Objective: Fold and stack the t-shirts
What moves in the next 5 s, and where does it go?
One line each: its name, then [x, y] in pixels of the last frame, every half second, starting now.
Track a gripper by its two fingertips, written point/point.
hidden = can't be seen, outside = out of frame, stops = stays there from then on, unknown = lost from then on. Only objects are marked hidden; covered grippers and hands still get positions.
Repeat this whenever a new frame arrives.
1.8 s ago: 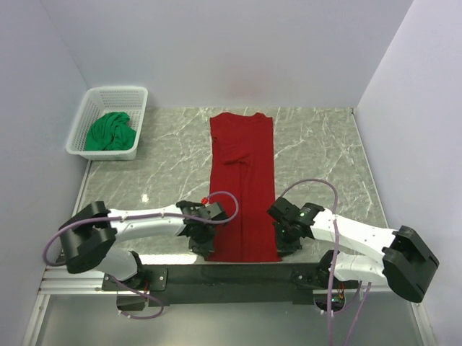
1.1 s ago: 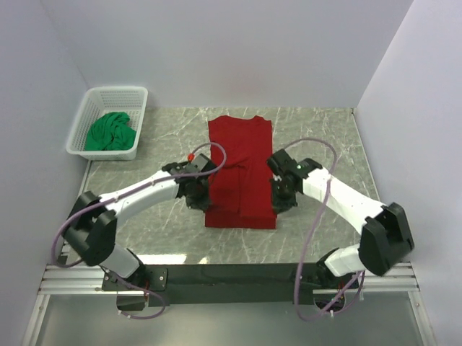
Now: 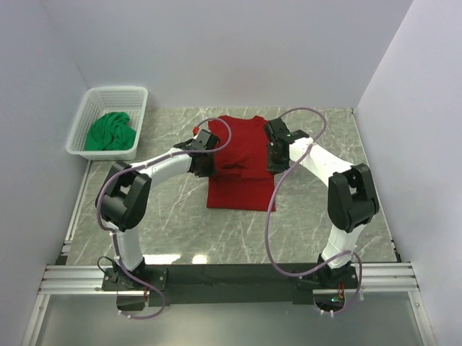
robot's left gripper: [210, 175]/[210, 175] [210, 174]/[210, 174] [195, 168]/[212, 165] [213, 195]/[213, 195] [212, 201]/[213, 201] [205, 195]/[214, 195] [219, 192]/[219, 192] [214, 202]/[214, 202] [213, 203]/[213, 203] [203, 204]/[207, 203] [198, 202]/[214, 198]
robot's right gripper: [274, 173]/[274, 173] [273, 172]/[273, 172] [267, 168]/[274, 169] [247, 184]/[250, 184] [254, 163]/[257, 164] [256, 162]/[262, 163] [228, 189]/[230, 189] [228, 202]/[228, 202] [258, 203]/[258, 203] [276, 200]/[278, 201] [273, 200]/[285, 204]

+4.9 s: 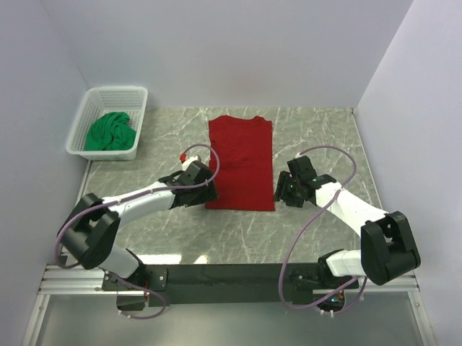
red t-shirt: [240, 164] [240, 164] [240, 164] [240, 164] [240, 164] [240, 164] [237, 176] [232, 201] [231, 198] [230, 195] [229, 194]
robot's left gripper: [198, 201]/[215, 196] [198, 205]/[213, 202] [207, 203]/[214, 202] [212, 204]/[212, 204] [212, 204]/[212, 204] [212, 205]/[212, 205] [209, 211]/[209, 211] [201, 249]/[201, 249] [194, 216]/[194, 216] [195, 197]/[195, 197] [195, 188]/[195, 188]
robot's right gripper: [274, 200]/[285, 203] [268, 205]/[280, 207] [265, 208]/[277, 210] [265, 207]/[276, 210] [266, 204]/[276, 206] [266, 206]/[274, 208] [268, 210]/[268, 210] [280, 240]/[280, 240] [271, 201]/[271, 201] [264, 183]/[264, 183] [261, 177]/[261, 177]

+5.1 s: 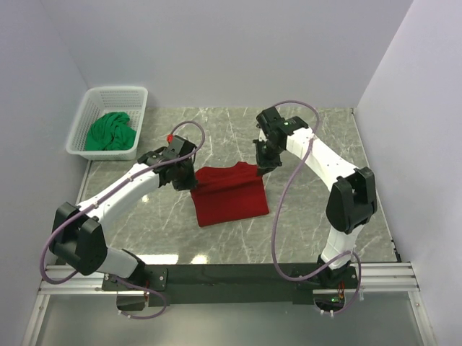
robot's left gripper: [194, 187]/[194, 187] [193, 187]/[193, 187] [193, 187]/[193, 187] [195, 183]/[195, 183] [189, 183]/[199, 181] [187, 179]/[200, 176] [204, 178]/[210, 176] [197, 163]/[212, 160] [206, 164]/[216, 161] [200, 166]/[207, 162] [205, 166]/[212, 163]
robot's right gripper: [259, 175]/[259, 175] [254, 172]/[254, 172] [252, 173]/[252, 173] [257, 172]/[257, 172] [258, 171]/[259, 171] [254, 163]/[259, 164] [244, 173]/[246, 173] [251, 154]/[254, 156] [235, 158]/[238, 160] [244, 160]/[247, 162] [230, 172]/[232, 173]

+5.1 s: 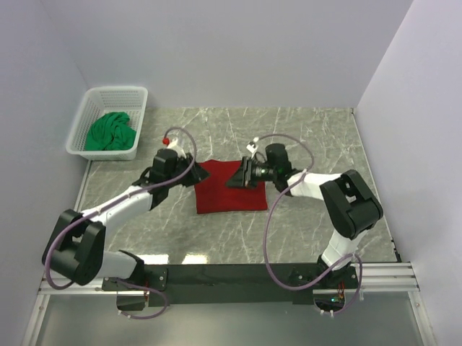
red t-shirt: [230, 187] [230, 186] [230, 186] [230, 186] [230, 186] [230, 186] [250, 178] [291, 162] [296, 160] stops
robot's left gripper: [207, 175]/[209, 174] [202, 208]/[202, 208] [200, 207]/[200, 207] [181, 184]/[194, 178] [150, 176]/[171, 169] [141, 176]/[164, 169] stops
robot's right gripper: [226, 184]/[227, 185] [224, 206]/[224, 206] [251, 201]/[251, 201] [262, 194]/[268, 196] [261, 185]/[268, 187] [260, 184]/[263, 184] [281, 169]/[281, 169] [315, 147]/[326, 150] [299, 176]/[308, 190] [298, 173]/[302, 187] [299, 176]/[299, 176]

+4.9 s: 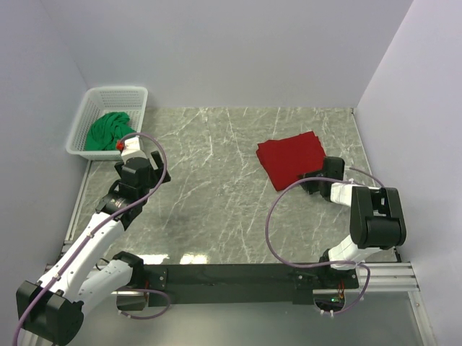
red t-shirt: [296, 160] [304, 153] [323, 147] [321, 128] [324, 119] [326, 122] stops
robot's left gripper: [141, 174]/[164, 167] [141, 174]/[163, 167] [140, 174]/[162, 168] [140, 176]/[163, 170] [140, 177]/[163, 170] [140, 176]/[163, 170] [141, 177]/[163, 170] [141, 177]/[163, 170] [138, 175]/[161, 167] [113, 166]/[139, 153] [89, 169]/[116, 153]
robot's right gripper: [299, 177]/[299, 179] [317, 165]/[317, 165] [333, 160]/[333, 160] [321, 138]/[321, 138] [328, 127]/[328, 127] [334, 144]/[334, 144] [331, 137]/[331, 137] [327, 138]/[327, 141] [326, 139]/[329, 156] [351, 124]/[365, 142] [352, 148]/[377, 160]

